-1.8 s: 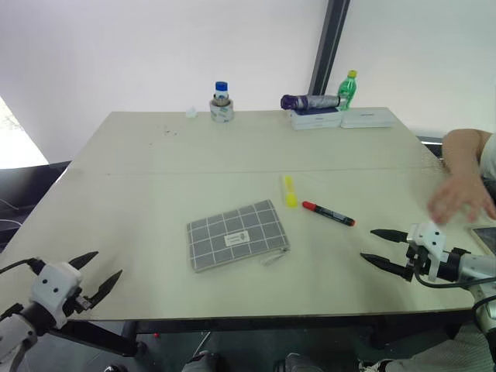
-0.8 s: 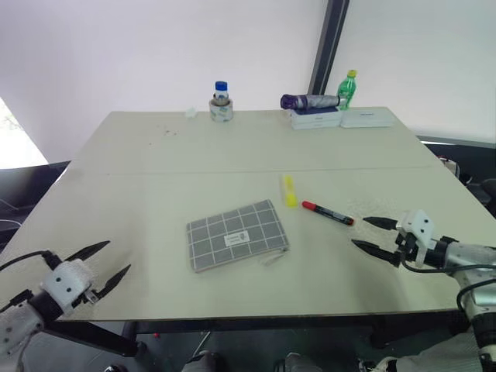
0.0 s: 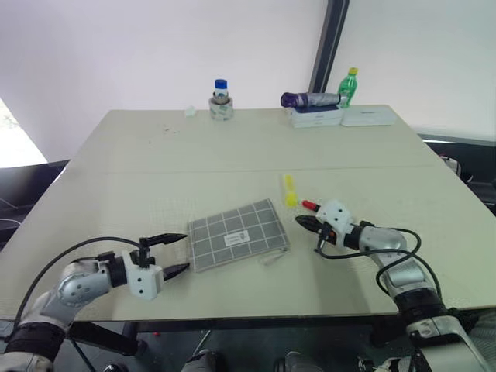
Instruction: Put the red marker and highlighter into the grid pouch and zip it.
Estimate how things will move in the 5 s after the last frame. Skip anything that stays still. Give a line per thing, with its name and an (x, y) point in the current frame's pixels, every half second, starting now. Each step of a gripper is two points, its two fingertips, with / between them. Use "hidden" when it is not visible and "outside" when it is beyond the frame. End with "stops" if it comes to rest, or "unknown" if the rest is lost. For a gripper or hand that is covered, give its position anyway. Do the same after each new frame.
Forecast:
gray grid zipper pouch: (236, 235) (232, 235) (231, 233) (219, 225) (212, 215) (216, 213) (216, 213) (219, 210) (220, 207) (215, 205) (208, 202)
left gripper: (188, 236)/(190, 263) (202, 234)/(196, 267) (210, 241)/(202, 260) (199, 239)/(195, 248) (191, 225)/(189, 233) (194, 222)/(192, 231) (200, 218)/(197, 227) (204, 215)/(202, 224) (204, 215)/(202, 224) (199, 213)/(198, 222) (193, 210)/(191, 219)
right gripper: (296, 217)/(295, 219) (283, 224)/(282, 226) (279, 226)/(278, 229) (291, 215)/(281, 228) (276, 219)/(257, 233) (263, 222)/(256, 227) (244, 221)/(242, 223) (215, 229)/(214, 231) (205, 236)/(202, 245) (233, 223)/(225, 233) (275, 201)/(263, 204)

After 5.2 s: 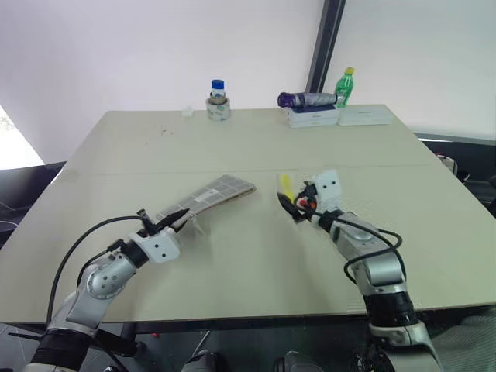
gray grid zipper pouch: (205, 201) (206, 202) (207, 204) (207, 202) (209, 206) (212, 210) (216, 214) (221, 217) (224, 215) (226, 215) (228, 214)
yellow highlighter: (289, 191) (288, 190) (281, 186) (275, 175) (269, 190) (263, 206) (246, 216) (239, 222) hidden hidden hidden
left gripper: (190, 208)/(188, 218) (191, 210)/(190, 219) (191, 213)/(190, 222) (192, 211)/(190, 220) (194, 215)/(192, 224) (196, 219)/(194, 228) (205, 219)/(201, 229) (206, 226)/(202, 235) (201, 222)/(198, 232) stops
right gripper: (292, 192)/(277, 193) (285, 187)/(269, 189) (285, 191)/(275, 194) (282, 181)/(275, 186) (277, 192)/(271, 200) (271, 203)/(267, 215) (254, 208)/(252, 222) (243, 212)/(241, 227) (267, 205)/(261, 243) (338, 191)/(317, 215) (350, 199)/(332, 220)

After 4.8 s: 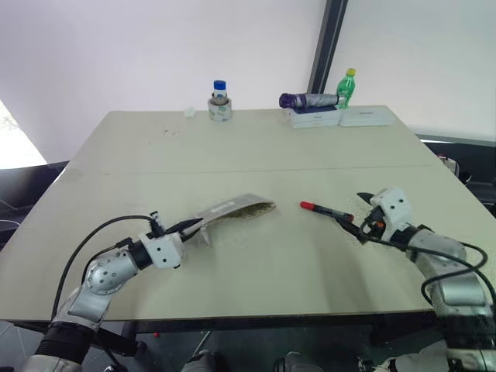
gray grid zipper pouch: (229, 213) (228, 215) (228, 212) (233, 212) (233, 220) (233, 220) (238, 217) (242, 217) (244, 216) (241, 220) (245, 221)
red-capped black marker: (327, 212) (328, 212) (305, 207) (274, 216) (248, 226) (246, 220) hidden hidden hidden hidden hidden
left gripper: (203, 219)/(201, 227) (203, 222)/(201, 232) (204, 219)/(201, 228) (209, 215)/(206, 224) (216, 228)/(212, 238) (218, 230)/(213, 239) (222, 228)/(218, 236) (227, 226)/(223, 235) (228, 226)/(224, 235) (220, 230)/(216, 240) (206, 227)/(205, 242)
right gripper: (357, 194)/(335, 218) (339, 208)/(327, 222) (322, 210)/(317, 219) (292, 217)/(288, 227) (252, 221)/(250, 230) (256, 206)/(256, 232) (263, 246)/(258, 270) (241, 247)/(233, 263) (228, 240)/(224, 244) (271, 234)/(268, 237) (304, 225)/(301, 231)

